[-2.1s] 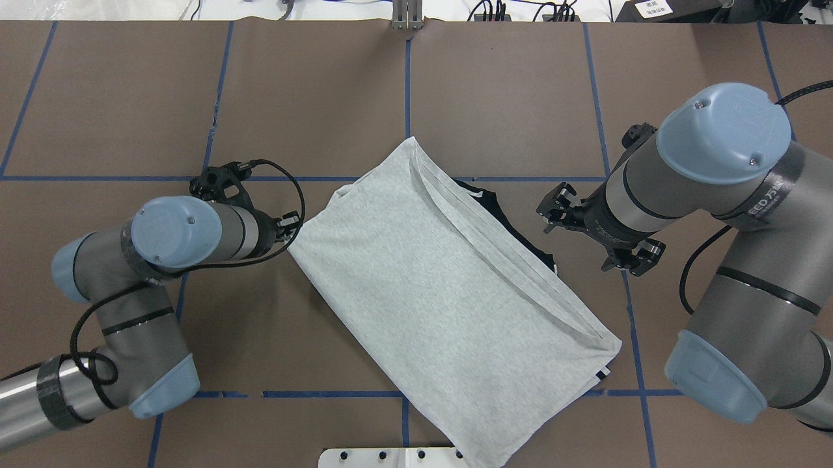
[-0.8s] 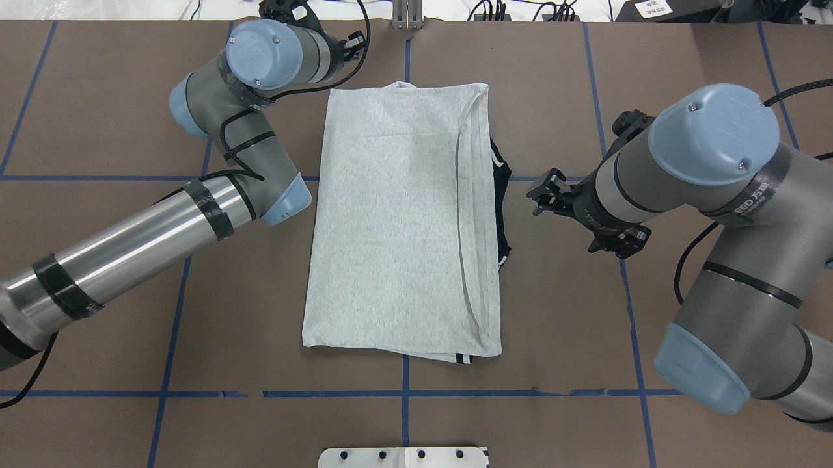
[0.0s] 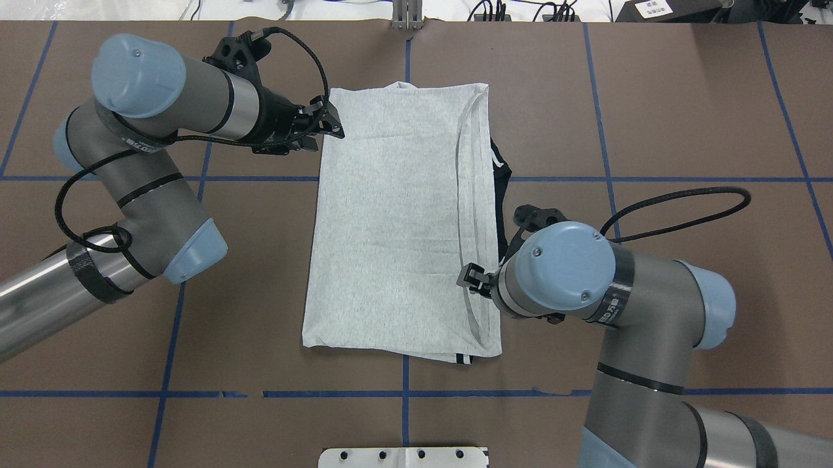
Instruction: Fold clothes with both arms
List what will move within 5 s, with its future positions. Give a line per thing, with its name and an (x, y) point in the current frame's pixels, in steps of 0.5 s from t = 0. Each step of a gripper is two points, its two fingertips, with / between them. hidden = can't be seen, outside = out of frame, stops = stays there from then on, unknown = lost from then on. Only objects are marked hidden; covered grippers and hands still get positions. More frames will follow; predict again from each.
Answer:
robot's left gripper: (319, 144)/(344, 132) (319, 149)/(343, 137) (319, 149)/(343, 137) (318, 149)/(343, 137) (318, 149)/(343, 137) (310, 152)/(334, 140) (303, 154)/(327, 142) (300, 157)/(324, 145) (298, 158)/(322, 146) stops
robot's right gripper: (477, 287)/(529, 307) (473, 316)/(524, 317) (470, 318)/(520, 311) (491, 311)/(539, 300) (522, 295)/(570, 280) (479, 253)/(527, 242) (468, 206)/(513, 195) (516, 168)/(561, 155) (484, 180)/(533, 178) (441, 231)/(487, 256) (431, 288)/(472, 320)

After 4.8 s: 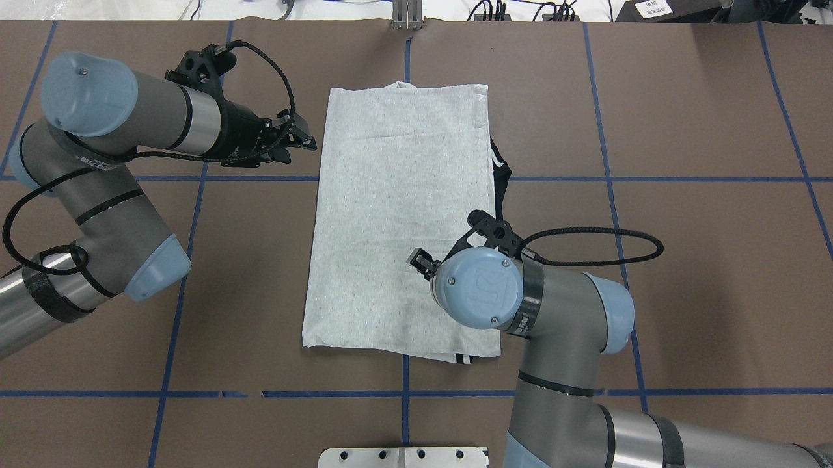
robot's left gripper: (292, 157)/(316, 145) (290, 160)/(314, 148) (289, 159)/(314, 147) (288, 158)/(313, 145) (288, 157)/(313, 144) (284, 158)/(309, 145) (283, 168)/(308, 153) (306, 227)/(330, 209) (300, 304)/(326, 285) (296, 326)/(323, 308) (298, 334)/(323, 319)
robot's right gripper: (427, 270)/(469, 300) (443, 301)/(482, 334) (456, 316)/(493, 348) (455, 325)/(488, 354) (461, 331)/(480, 346) (468, 333)/(470, 334) (464, 325)/(466, 326) (467, 327)/(469, 329) stops

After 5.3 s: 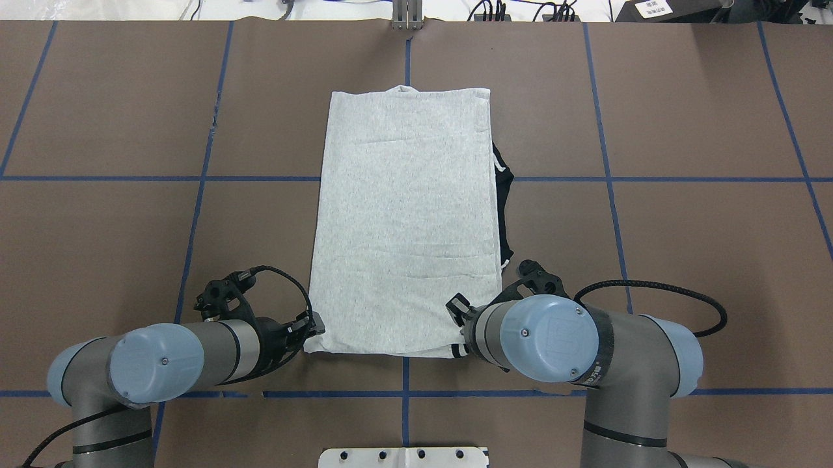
grey shirt with black stripes: (407, 224) (407, 224) (409, 225) (413, 236) (422, 266) (425, 252) (424, 226) (424, 218) (424, 211) stops
robot's left gripper: (299, 342)/(323, 327) (303, 350)/(324, 338) (313, 348)/(315, 347) (325, 349)/(327, 348) (341, 352)/(343, 351) (336, 307)/(338, 306) (339, 246)/(341, 245) (347, 211)/(348, 210) (343, 185)/(344, 184) (342, 181)/(343, 181) (319, 152)/(338, 139)
robot's right gripper: (466, 331)/(468, 332) (466, 331)/(468, 333) (466, 332)/(467, 333) (467, 343)/(468, 345) (492, 377)/(494, 379) (504, 309)/(505, 311) (496, 231)/(497, 233) (484, 188)/(485, 189) (478, 165)/(479, 166) (479, 161)/(480, 162) (494, 120)/(514, 137)

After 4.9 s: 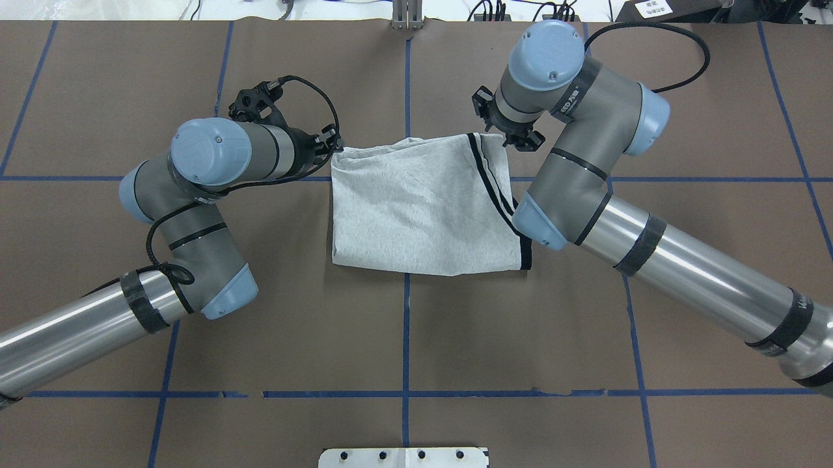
robot's left gripper: (325, 157)/(339, 147) (292, 129)/(329, 110) (233, 119)/(274, 113) (103, 99)/(146, 105) outside/(4, 108) outside outside outside outside outside outside
robot's right gripper: (491, 128)/(507, 141) (521, 87)/(560, 112) (605, 86)/(650, 105) (750, 103)/(798, 114) outside outside outside outside outside outside outside

